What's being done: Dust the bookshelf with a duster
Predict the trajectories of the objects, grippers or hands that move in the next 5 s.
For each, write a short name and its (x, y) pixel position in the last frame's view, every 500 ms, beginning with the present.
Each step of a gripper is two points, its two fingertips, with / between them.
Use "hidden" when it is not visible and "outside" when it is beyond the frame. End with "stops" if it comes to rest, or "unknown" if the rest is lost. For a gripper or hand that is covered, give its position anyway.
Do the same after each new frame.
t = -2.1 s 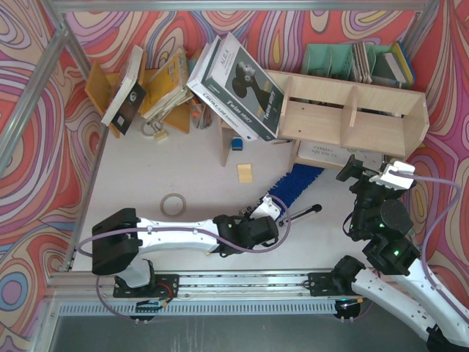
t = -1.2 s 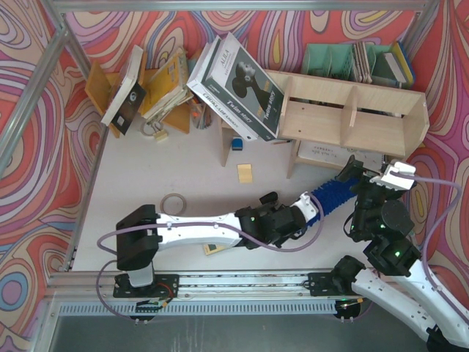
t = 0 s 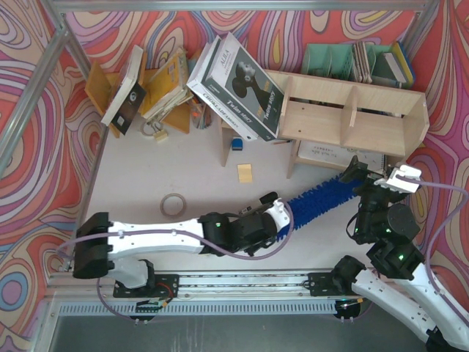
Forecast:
blue fluffy duster: (311, 205) (273, 203) (239, 187) (222, 170) (231, 161) (248, 154) (255, 154) (237, 155) (220, 157) (229, 153) (231, 157)
robot's left gripper: (257, 236)/(261, 242) (220, 236)/(225, 242) (194, 237)/(200, 243) (177, 219)/(184, 224) (191, 208)/(199, 212) (209, 197)/(216, 200) (238, 201)/(244, 205) (224, 201)/(231, 205) (196, 203)/(203, 205) (206, 213)/(213, 215) (207, 215)/(214, 217)

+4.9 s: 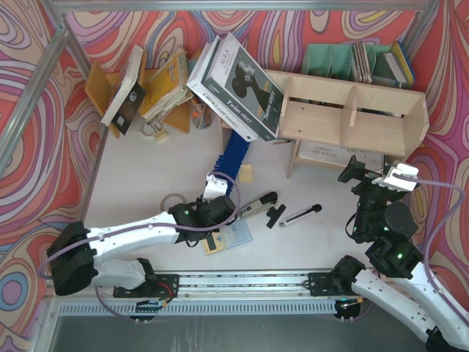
blue fluffy duster: (234, 156) (223, 158) (232, 155) (231, 156) (246, 162) (274, 165) (277, 164) (275, 163) (277, 164) (272, 159) (275, 162)
robot's left gripper: (208, 216)/(215, 218) (203, 200)/(210, 202) (209, 216)/(215, 218) (212, 200)/(219, 201) (233, 199)/(240, 201) (256, 210)/(262, 212) (256, 214)/(262, 216) (257, 204)/(264, 206) (254, 216)/(261, 218) (252, 199)/(259, 202) (252, 211)/(258, 214)

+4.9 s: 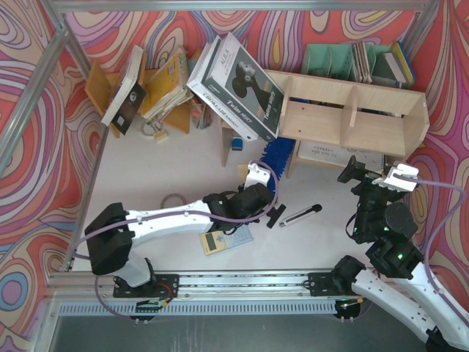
blue fluffy duster: (275, 162) (276, 162) (273, 161) (277, 165) (263, 157) (241, 157) (234, 170) (228, 180) (243, 200) (249, 188) (234, 132)
robot's left gripper: (253, 207)/(260, 209) (249, 209)/(256, 211) (252, 203)/(258, 206) (250, 214)/(257, 217) (241, 198)/(248, 201) (221, 201)/(228, 204) (206, 216)/(213, 220) (196, 226)/(203, 230) (191, 248)/(197, 254) (197, 245)/(202, 251) (185, 204)/(193, 210)
robot's right gripper: (355, 156)/(386, 166) (355, 156)/(386, 166) (355, 156)/(386, 166) (355, 156)/(386, 166) (355, 156)/(386, 166) (354, 156)/(385, 166) (354, 156)/(385, 166) (348, 148)/(377, 159) (332, 144)/(360, 156) (329, 141)/(355, 154) (331, 141)/(359, 154)

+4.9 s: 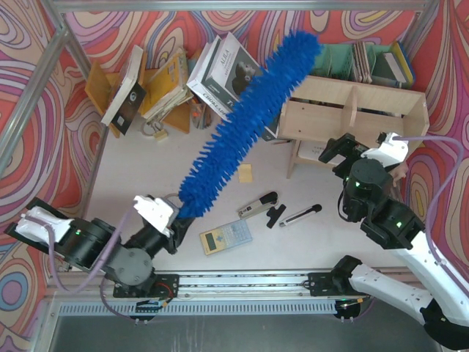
blue fluffy duster: (236, 138) (221, 99) (247, 97) (253, 86) (271, 98) (259, 99) (235, 95) (207, 90) (181, 87) (165, 92) (152, 99)
robot's left gripper: (189, 210)/(197, 216) (191, 180)/(200, 183) (214, 173)/(222, 178) (217, 155)/(226, 158) (232, 167)/(240, 171) (224, 167)/(232, 171) (205, 167)/(214, 170) (174, 158)/(183, 160) (163, 162)/(173, 163) (146, 165)/(156, 165) (148, 169)/(157, 169)
robot's right gripper: (332, 140)/(359, 154) (329, 137)/(360, 147) (334, 140)/(368, 148) (332, 141)/(366, 148) (331, 141)/(364, 147) (330, 141)/(363, 147) stops

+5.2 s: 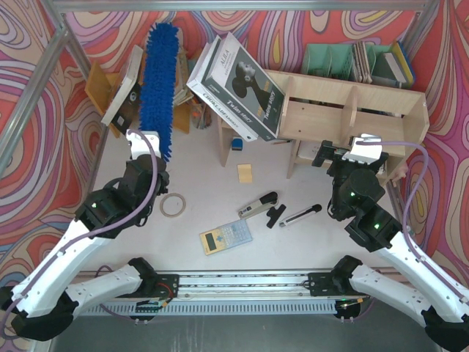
blue fluffy duster: (157, 106) (166, 114) (175, 119) (185, 127) (195, 136) (201, 148) (200, 148) (203, 154) (206, 161) (204, 152) (210, 166)
robot's left gripper: (152, 172)/(161, 172) (158, 176)/(166, 176) (164, 178)/(172, 178) (172, 179)/(180, 180) (179, 184)/(187, 185) (187, 194)/(194, 196) (185, 200)/(192, 201) (188, 195)/(195, 196) (190, 207)/(197, 208) (191, 198)/(198, 199) (196, 213)/(202, 214)

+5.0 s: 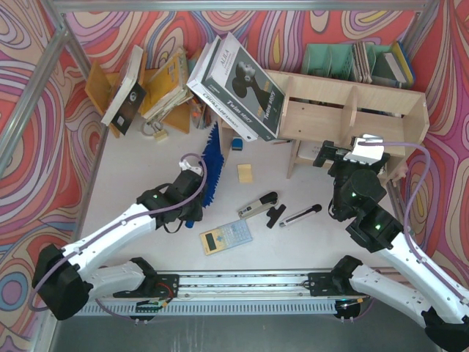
blue fluffy duster: (211, 167) (204, 153) (206, 157) (207, 158) (206, 157) (208, 164) (209, 167) (202, 157) (206, 162) (208, 162) (199, 140)
robot's left gripper: (195, 213)/(202, 214) (190, 199)/(197, 200) (194, 207)/(201, 208) (191, 200)/(198, 201) (195, 207)/(201, 208) (190, 201)/(197, 202) (194, 211)/(200, 211) (191, 208)/(198, 208) (195, 204)/(201, 205) (196, 211)/(202, 211) (192, 185)/(199, 186)

